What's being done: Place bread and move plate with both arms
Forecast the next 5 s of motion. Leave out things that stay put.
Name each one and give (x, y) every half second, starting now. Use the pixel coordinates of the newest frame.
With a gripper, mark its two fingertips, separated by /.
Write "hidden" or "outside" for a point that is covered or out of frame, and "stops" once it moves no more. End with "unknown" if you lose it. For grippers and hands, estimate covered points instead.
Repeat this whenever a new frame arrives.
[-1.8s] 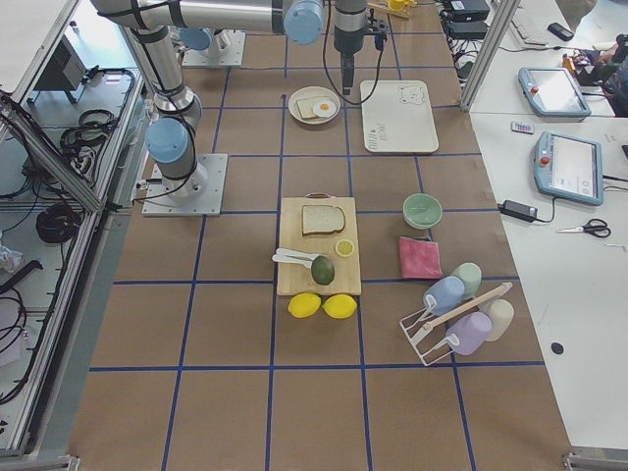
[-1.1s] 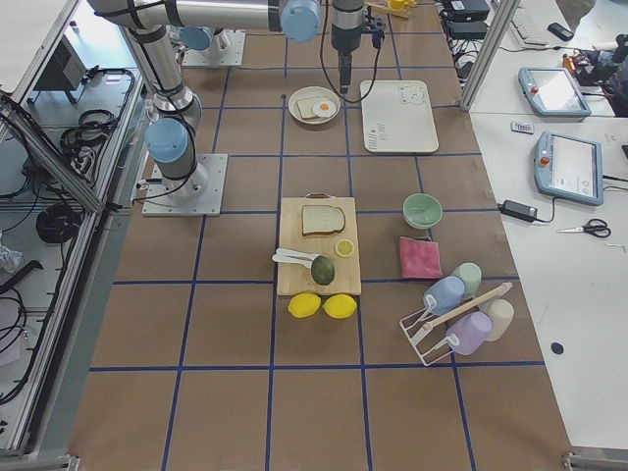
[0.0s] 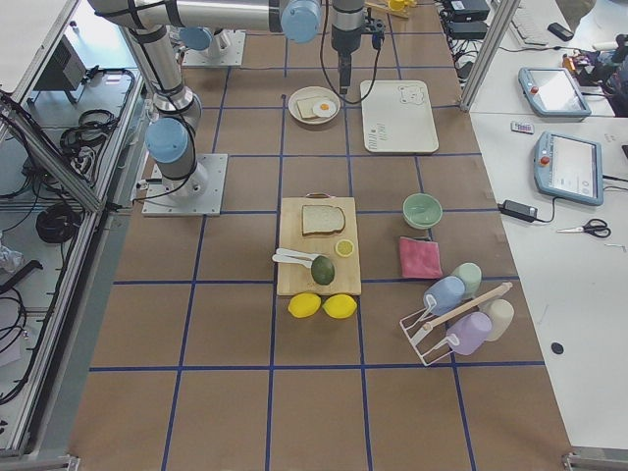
robot's right gripper: (343, 74)/(343, 94) (342, 75)/(343, 95) (342, 76)/(343, 95) (342, 76)/(343, 96) (343, 79)/(344, 99) (348, 89)/(347, 109) (359, 115)/(355, 136) (362, 144)/(355, 164) (349, 175)/(340, 193) (341, 190)/(333, 206) (337, 197)/(330, 211)

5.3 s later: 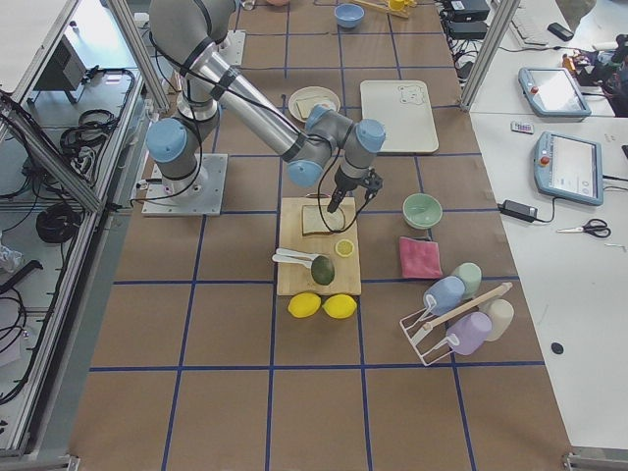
plain bread slice: (323, 220) (323, 220) (323, 219) (323, 218) (327, 210) (332, 199) (337, 185) (339, 153) (335, 129) (325, 113) (316, 98)
robot's right gripper: (337, 198)/(330, 211) (338, 202)/(331, 215) (336, 206)/(332, 213) (335, 208)/(334, 209) (336, 206)/(336, 207) (340, 198)/(340, 199) (349, 175)/(348, 175) (351, 136)/(351, 137) (343, 106)/(342, 106) (328, 87)/(328, 87) (324, 84)/(324, 85)

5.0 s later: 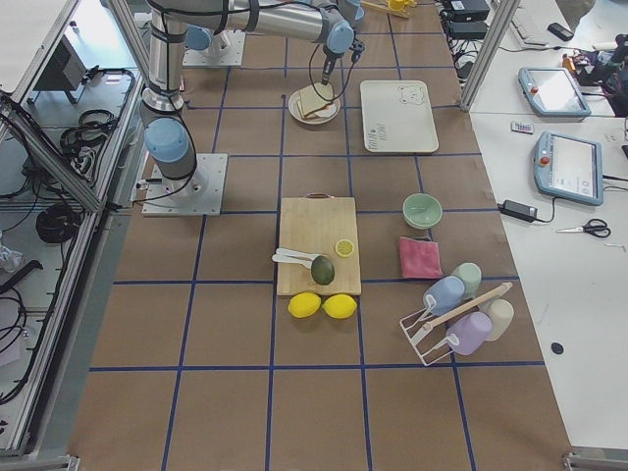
robot's left gripper: outside outside outside outside outside outside/(333, 10) (330, 32)/(332, 43) (321, 55)/(323, 67) (315, 68)/(317, 80) (313, 76)/(315, 88) (313, 83)/(315, 93)
robot's right gripper: (324, 84)/(324, 85) (325, 86)/(325, 87) (330, 79)/(328, 89) (341, 78)/(340, 94) (351, 87)/(350, 106) (341, 90)/(341, 109) (343, 86)/(343, 105) (342, 79)/(342, 98) (338, 76)/(338, 95) (332, 76)/(332, 95) (330, 75)/(330, 95)

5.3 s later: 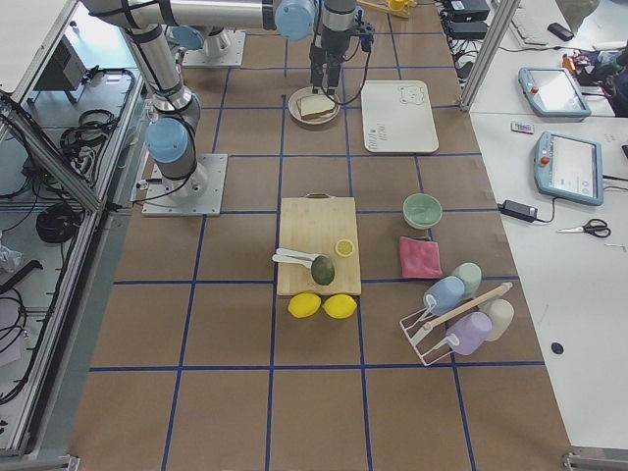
plain bread slice: (316, 105) (321, 105) (327, 104) (335, 103) (353, 97) (372, 92) (383, 95) (391, 101) (399, 107) stops
round cream plate: (314, 105) (319, 105) (323, 104) (331, 103) (349, 97) (367, 92) (378, 94) (387, 100) (396, 106) stops
robot's left gripper: (313, 88)/(315, 95) (314, 94)/(314, 94) (317, 92)/(318, 92) (323, 87)/(323, 87) (335, 80)/(335, 81) (355, 75)/(355, 76) (377, 78)/(377, 78) (387, 83)/(387, 84) (389, 90)/(390, 90) (389, 92)/(389, 92) (389, 81)/(392, 85)

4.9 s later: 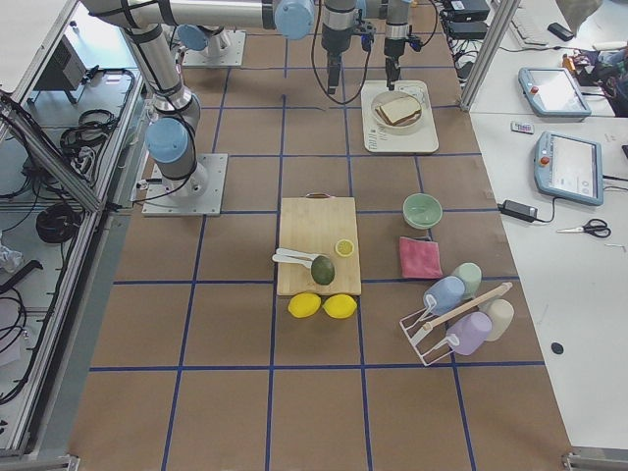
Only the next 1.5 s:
robot's left gripper: (389, 87)/(391, 89) (385, 58)/(387, 66) (364, 21)/(364, 32) outside/(336, 2)

